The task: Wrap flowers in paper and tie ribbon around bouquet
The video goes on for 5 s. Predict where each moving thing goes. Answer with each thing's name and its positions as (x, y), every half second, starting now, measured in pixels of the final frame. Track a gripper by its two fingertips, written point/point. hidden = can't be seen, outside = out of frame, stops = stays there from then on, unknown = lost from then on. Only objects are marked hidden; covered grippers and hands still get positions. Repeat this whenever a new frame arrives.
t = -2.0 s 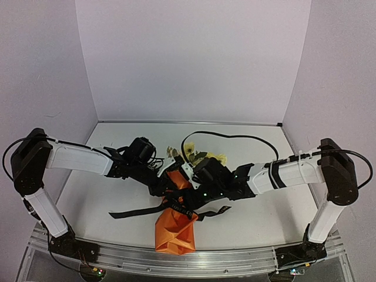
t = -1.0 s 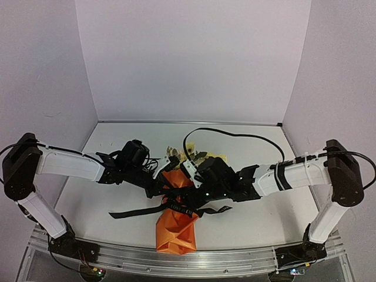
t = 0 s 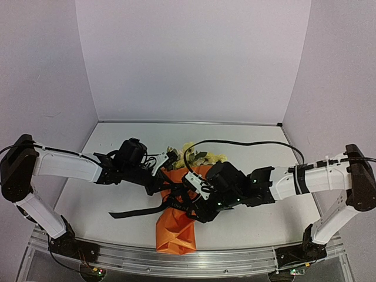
orange-wrapped flower bouquet: (182, 197) (182, 197) (182, 197) (182, 197) (182, 197) (184, 197) (185, 197) (191, 198) stops
robot's left gripper: (174, 185)/(174, 185) (174, 185)/(174, 185) (163, 184)/(164, 184) (151, 184)/(151, 184) (143, 186)/(143, 186) (138, 183)/(138, 183) (132, 183)/(133, 183) (130, 184)/(130, 184) (137, 182)/(138, 182) (141, 181)/(141, 181) (141, 178)/(141, 179)
robot's right gripper: (187, 215)/(195, 207) (190, 214)/(195, 209) (199, 207)/(199, 206) (209, 202)/(210, 201) (211, 201)/(212, 200) (215, 204)/(215, 204) (221, 206)/(221, 206) (231, 212)/(231, 212) (224, 216)/(226, 213) (219, 214)/(229, 205) (208, 203)/(213, 196)

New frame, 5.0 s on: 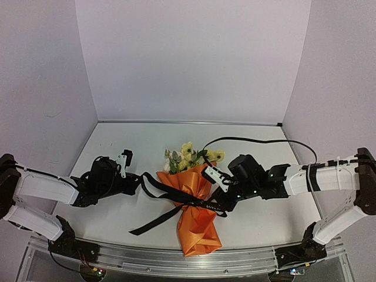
robot's left gripper: (141, 178)/(141, 179) (141, 179)/(141, 179) (142, 180)/(143, 180) (142, 179)/(151, 180) (138, 195)/(149, 191) (140, 200)/(151, 194) (141, 198)/(153, 192) (145, 202)/(154, 197) (153, 208)/(163, 199) (155, 212)/(162, 202) (164, 211)/(169, 203)
robot's right gripper: (208, 202)/(212, 196) (209, 204)/(212, 201) (213, 202)/(213, 202) (227, 198)/(227, 198) (233, 195)/(234, 195) (237, 194)/(237, 194) (248, 193)/(248, 193) stops

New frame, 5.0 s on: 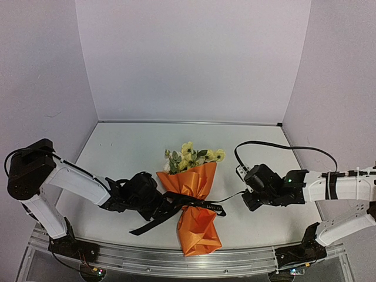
robot's left gripper: (164, 211)/(169, 203) (162, 199)/(162, 199) (159, 189)/(159, 189) (166, 189)/(167, 189) (166, 193)/(166, 193) (161, 191)/(161, 191) (163, 191)/(163, 191) (165, 193)/(165, 193) (165, 190)/(165, 190) stops
robot's right gripper: (248, 193)/(248, 193) (249, 193)/(249, 193) (256, 193)/(256, 193) (258, 195)/(258, 195) (225, 202)/(225, 202) (212, 201)/(212, 201) (219, 200)/(220, 200) (247, 196)/(247, 196) (252, 197)/(257, 194) (231, 210)/(242, 203) (221, 214)/(229, 209)

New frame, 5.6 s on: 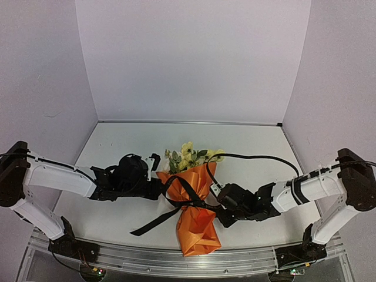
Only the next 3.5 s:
orange-wrapped flower bouquet: (193, 198) (195, 197) (197, 195) (194, 193) (187, 190) (182, 190) stops
black printed ribbon: (182, 203) (181, 203) (182, 203) (181, 201) (178, 197) (175, 195) stops
robot's left gripper: (165, 188)/(165, 188) (155, 193)/(156, 193) (142, 196)/(142, 196) (135, 190)/(135, 190) (124, 183)/(124, 182) (123, 180)/(123, 180) (123, 183)/(130, 179) (108, 155)/(125, 149)
robot's right gripper: (218, 213)/(223, 210) (234, 204)/(234, 203) (239, 202)/(239, 202) (240, 202)/(240, 201) (228, 203)/(228, 203) (223, 205)/(223, 205) (215, 213)/(228, 207) (225, 192)/(248, 184)

